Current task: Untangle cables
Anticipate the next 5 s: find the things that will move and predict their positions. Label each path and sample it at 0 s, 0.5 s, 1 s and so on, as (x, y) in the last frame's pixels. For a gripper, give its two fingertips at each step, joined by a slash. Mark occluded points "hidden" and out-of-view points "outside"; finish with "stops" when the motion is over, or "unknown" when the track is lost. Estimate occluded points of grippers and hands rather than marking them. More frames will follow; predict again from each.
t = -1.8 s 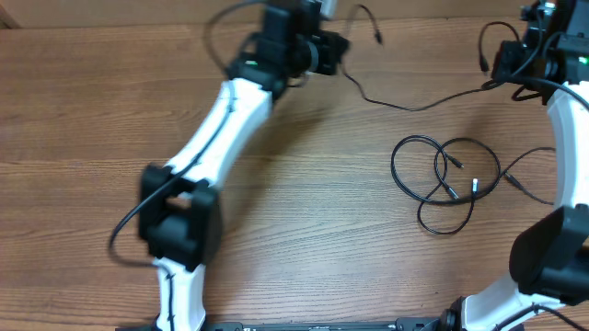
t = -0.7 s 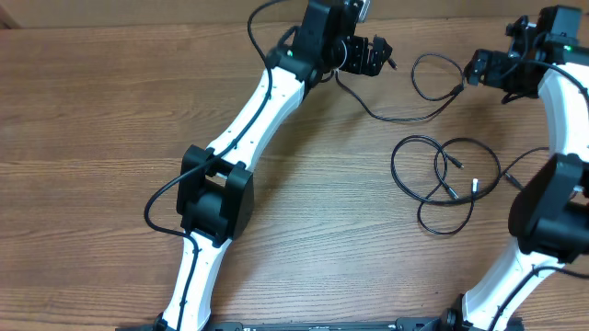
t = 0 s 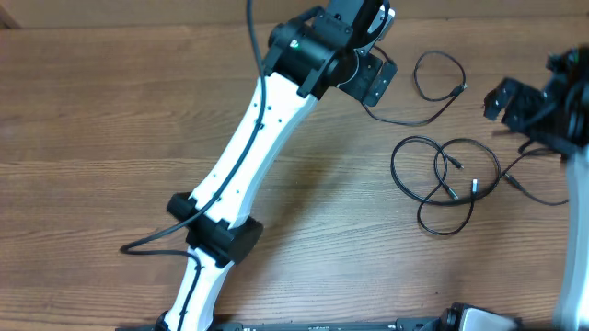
robot's left gripper: (334, 56)/(379, 81) (306, 55)/(362, 88) (272, 35)/(341, 71) outside (237, 34)/(300, 61) (245, 77)/(296, 97) (252, 102)/(300, 117) (253, 104)/(301, 119) stops
robot's right gripper: (487, 104)/(536, 122) (482, 157)/(524, 187) (482, 155)/(523, 186) (482, 155)/(523, 186) (480, 154)/(522, 184) (474, 163)/(508, 198) (469, 147)/(484, 186) (472, 158)/(488, 197) (480, 149)/(509, 182) (483, 157)/(530, 155) (477, 149)/(522, 142)

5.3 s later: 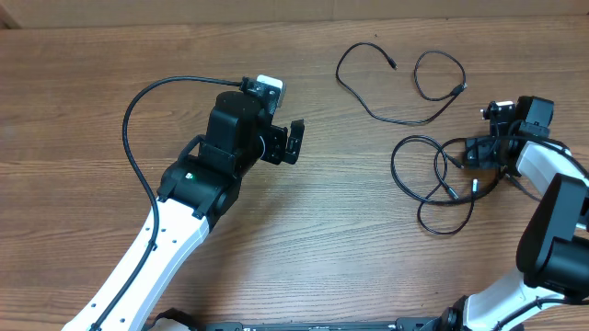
black cable with silver plugs: (447, 179) (447, 176) (446, 176) (460, 148) (483, 129) (495, 138) stops
robot's left gripper: (252, 107)/(300, 123) (252, 107)/(300, 123) (252, 107)/(300, 123) (256, 109)/(303, 125) (267, 112)/(312, 130) (280, 117)/(324, 138) (322, 153)/(356, 185) (377, 178)/(410, 170) (382, 216)/(418, 198) (375, 206)/(411, 188) (390, 212)/(423, 193)
robot's right gripper: (472, 156)/(511, 149) (490, 155)/(490, 155) (492, 157)/(492, 157) (534, 95)/(534, 95) outside outside outside outside outside outside outside

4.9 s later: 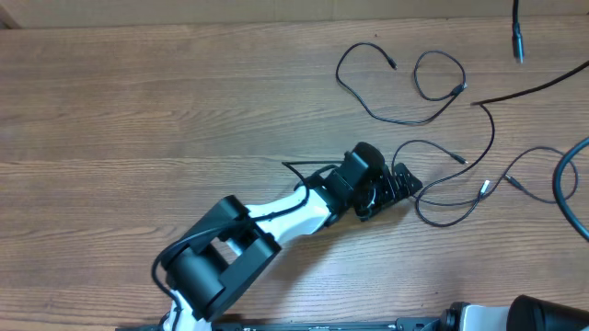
black cable with silver plugs: (492, 135) (490, 133) (491, 133) (489, 132) (484, 129) (473, 120) (497, 124) (496, 128) (495, 131) stops
thin black cable with dark plugs: (483, 175) (483, 175) (483, 175) (485, 172) (488, 168) (476, 154) (462, 132) (447, 132) (433, 131) (420, 129) (408, 125)
robot's left gripper: (389, 205)/(422, 187) (400, 200)/(434, 182) (398, 198)/(432, 180) (416, 191)/(434, 181) (417, 166)/(417, 166) (410, 129)/(410, 129) (412, 106)/(412, 106) (385, 105)/(385, 105) (365, 102)/(365, 102) (357, 99)/(358, 99) (329, 81)/(330, 81)
robot's right gripper: outside outside outside outside outside outside outside outside outside (575, 104)/outside (566, 61)/outside

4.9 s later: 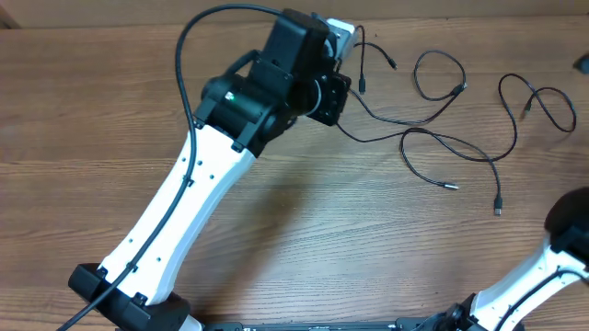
thin black cable with dark plugs: (410, 125) (401, 124) (402, 129) (405, 129) (405, 127) (404, 124) (397, 122) (393, 119) (403, 113) (416, 97) (484, 119)
robot's left gripper: (335, 84)/(335, 84) (320, 77)/(321, 77) (329, 87)/(329, 87) (343, 91)/(343, 91) (367, 98)/(367, 98) (349, 67)/(349, 67) (336, 65)/(336, 65) (337, 55)/(338, 55) (356, 57)/(356, 57) (341, 49)/(341, 49) (435, 85)/(435, 85)
robot's right gripper: (575, 66)/outside (505, 66)/(558, 89) (460, 115)/(518, 128) (392, 169)/(434, 165) (364, 159)/(398, 144) (356, 165)/(383, 143) (354, 157)/(380, 133) (348, 168)/(370, 141) (356, 151)/(356, 151) (436, 106)/(436, 106) (555, 108)/(555, 108)

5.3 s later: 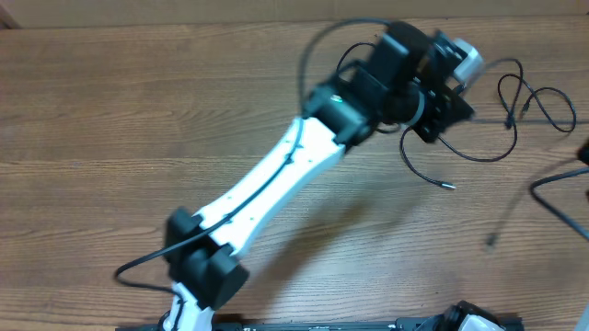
thin black cable with dark plugs: (534, 138) (550, 181) (552, 191) (552, 192) (552, 189) (542, 187) (535, 187) (534, 188) (539, 199) (555, 217) (552, 214)
robot's left gripper: (470, 113)/(471, 113) (505, 171)/(505, 172) (478, 183)/(478, 183) (472, 189)/(477, 195) (442, 158)/(471, 185) (415, 110)/(450, 135) (361, 75)/(405, 101) (352, 80)/(396, 107) (351, 79)/(395, 107) (351, 77)/(394, 107) (348, 75)/(391, 106)
robot's right gripper: outside outside outside outside outside outside (569, 133)/outside (529, 157)/(545, 185) outside outside outside

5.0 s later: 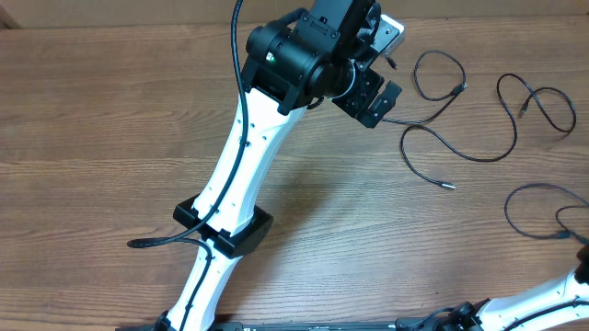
black cable with silver plugs: (492, 131) (492, 131) (492, 131) (492, 131) (492, 133) (492, 135) (514, 105) (525, 104) (534, 110) (543, 116) (545, 117)
robot's left gripper: (348, 75)/(391, 106) (341, 71)/(385, 102) (328, 64)/(373, 93) (325, 63)/(370, 91) (302, 48)/(351, 75) (296, 45)/(346, 71) (294, 44)/(344, 70) (294, 44)/(345, 70) (297, 45)/(347, 72) (293, 43)/(343, 70) (289, 32)/(340, 60)
robot's right gripper: outside outside (515, 118)/(558, 148) (423, 146)/(466, 155) (391, 172)/(429, 167) (410, 161)/(410, 160) (457, 95)/(457, 95) (584, 68)/(584, 68) (526, 97)/(530, 99) (518, 81)/(558, 97) (529, 82)/(575, 101)

